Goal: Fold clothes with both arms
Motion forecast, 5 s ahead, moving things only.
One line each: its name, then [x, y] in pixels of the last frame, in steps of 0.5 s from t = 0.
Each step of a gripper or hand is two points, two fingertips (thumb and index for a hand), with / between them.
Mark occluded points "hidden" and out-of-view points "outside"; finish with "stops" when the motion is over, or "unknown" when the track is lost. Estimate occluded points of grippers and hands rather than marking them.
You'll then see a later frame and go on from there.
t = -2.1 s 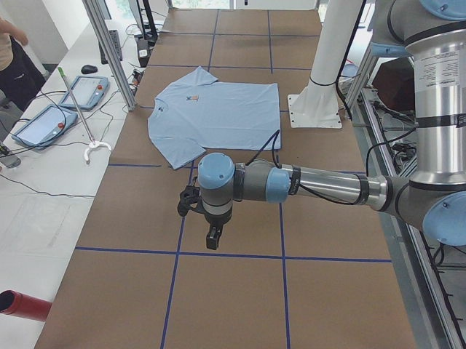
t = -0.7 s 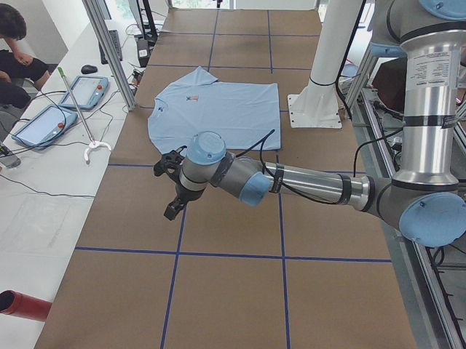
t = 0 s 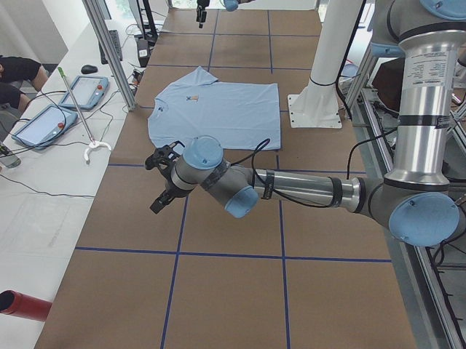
robot's left gripper: [157, 209]/[177, 191] [158, 209]/[177, 191] [158, 209]/[177, 191] [158, 209]/[177, 191] [158, 208]/[177, 191] [158, 208]/[177, 190] [159, 209]/[178, 191] [159, 209]/[179, 192] [158, 204]/[178, 187] [157, 182]/[174, 166] [162, 160]/[168, 149]
robot's right gripper: [200, 29]/[198, 23] [193, 57]/[193, 51] [197, 68]/[197, 63] [200, 71]/[200, 67] [199, 70]/[199, 68] [195, 70]/[195, 70] [194, 85]/[194, 85] [195, 95]/[195, 95] [188, 94]/[192, 86] [184, 69]/[186, 60] [191, 37]/[190, 30]

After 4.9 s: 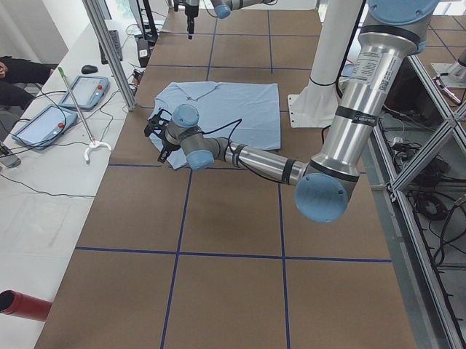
hand on the left: [7, 68]/[4, 75] [6, 69]/[4, 75] [6, 69]/[4, 75] [5, 70]/[4, 76] [6, 72]/[5, 78] [11, 77]/[12, 82] [17, 81]/[19, 86] [21, 84]/[24, 89] outside outside outside
robot's left gripper: [161, 161]/[168, 149] [166, 161]/[170, 152] [172, 169]/[175, 160] [173, 171]/[176, 164] [174, 166]/[175, 164] [178, 148]/[178, 147] [189, 130]/[189, 129] [187, 127]/[187, 127] [187, 127]/[188, 123] [191, 124]/[195, 112] [208, 122]/[212, 109]
robot's right gripper: [190, 40]/[189, 33] [197, 24]/[195, 18] [199, 23]/[196, 17] [199, 23]/[197, 17] [199, 23]/[197, 17] [199, 23]/[197, 17] [199, 23]/[197, 17] [199, 23]/[197, 17] [199, 24]/[197, 18] [205, 31]/[205, 25] [228, 44]/[229, 38]

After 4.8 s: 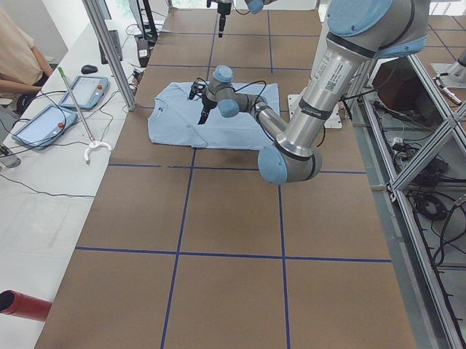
hand on the left: outside outside outside outside outside outside outside [27, 49]/[32, 46] [9, 19]/[7, 15] [50, 44]/[55, 43] [64, 52]/[70, 53]
robot's left gripper: [199, 123]/[203, 110] [221, 123]/[225, 109] [245, 129]/[247, 114] [270, 144]/[269, 130] [279, 150]/[276, 139] [279, 150]/[277, 141] [279, 149]/[277, 142] [278, 146]/[277, 144] [278, 143]/[278, 143] stops
robot's right gripper: [218, 38]/[219, 32] [241, 55]/[243, 50] [264, 71]/[267, 67] [273, 75]/[276, 71] [274, 75]/[278, 71] [274, 75]/[277, 71] [274, 76]/[277, 71] [274, 76]/[278, 72] [278, 81]/[282, 77] [278, 86]/[281, 81] [274, 87]/[277, 82]

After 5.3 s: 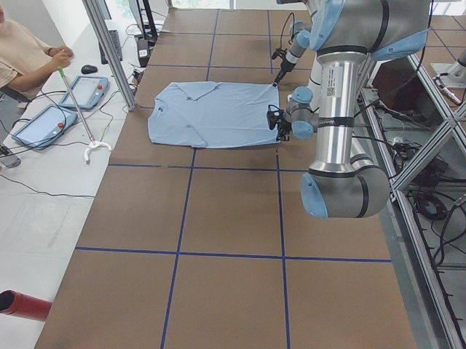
light blue T-shirt: [215, 116] [215, 115] [217, 114] [224, 112] [231, 111] [226, 113] [222, 115] [220, 116] stops
robot's left gripper: [277, 139]/[277, 139] [277, 138]/[277, 138] [278, 129]/[278, 129] [294, 94]/[294, 94] [286, 85]/[286, 85] [248, 94]/[248, 94] [215, 110]/[215, 110] [195, 130]/[195, 130] [191, 138]/[191, 138] [192, 139]/[194, 132] [219, 139]/[223, 125]
robot's right gripper: [273, 87]/[276, 83] [274, 86]/[275, 85] [273, 80]/[273, 80] [283, 53]/[283, 53] [274, 43]/[274, 43] [246, 45]/[246, 45] [220, 60]/[220, 59] [206, 72]/[206, 72] [201, 77]/[201, 77] [196, 74]/[200, 70] [197, 74]/[202, 67]

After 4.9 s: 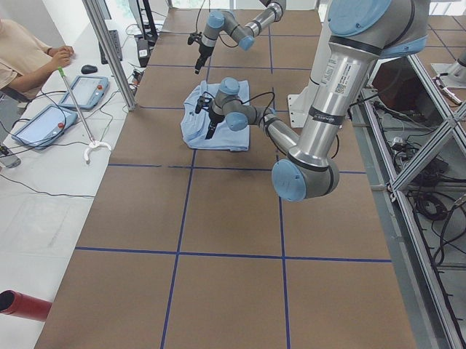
light blue T-shirt: [216, 118] [216, 118] [216, 118] [216, 118] [215, 119] [207, 126] [196, 133] [188, 136] stops
robot's left gripper: [214, 138]/[219, 125] [238, 144]/[240, 130] [243, 148]/[244, 141] [243, 148]/[244, 143] [241, 148]/[241, 148] [206, 161]/[206, 161] [154, 165]/[154, 165] [142, 168]/[145, 164] [147, 164]/[157, 152] stops
robot's right gripper: [197, 74]/[202, 67] [198, 74]/[202, 67] [198, 74]/[202, 67] [198, 74]/[202, 67] [198, 74]/[202, 67] [198, 74]/[202, 67] [197, 74]/[202, 67] [198, 77]/[203, 70] [194, 93]/[202, 87] [198, 108]/[204, 103] [201, 112]/[206, 106]

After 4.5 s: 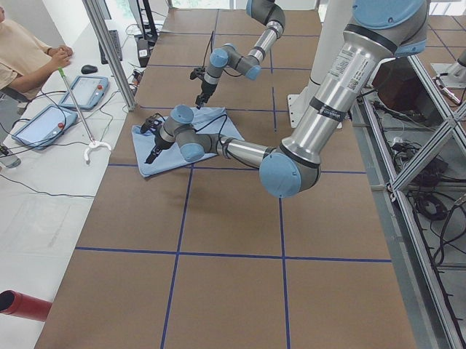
light blue T-shirt: [186, 139] [186, 139] [186, 139] [186, 139] [199, 128] [211, 117] [219, 111] [223, 110] [227, 108] stops
hand on the left: [60, 52]/[67, 52] [60, 51]/[67, 52] [60, 51]/[66, 51] [58, 50]/[64, 49] [58, 50]/[63, 49] [58, 50]/[63, 49] [58, 51]/[63, 50] [59, 52]/[65, 51] [60, 52]/[66, 52] [59, 51]/[65, 50] [37, 43]/[40, 40]
hand on the right: [68, 50]/[72, 55] [68, 50]/[72, 54] [68, 49]/[72, 54] [68, 49]/[73, 54] [66, 47]/[68, 48] [64, 45]/[63, 42] [65, 45]/[64, 42] [67, 47]/[69, 48] [69, 49]/[74, 53] stops
robot's right gripper: [198, 109]/[205, 103] [201, 112]/[206, 106] [203, 112]/[206, 108] [205, 110]/[205, 110] [206, 102]/[206, 102] [227, 93]/[227, 93] [248, 86]/[248, 86] [254, 87]/[254, 86] [261, 91]/[260, 83] [270, 95]/[266, 88] [270, 95]/[267, 90]

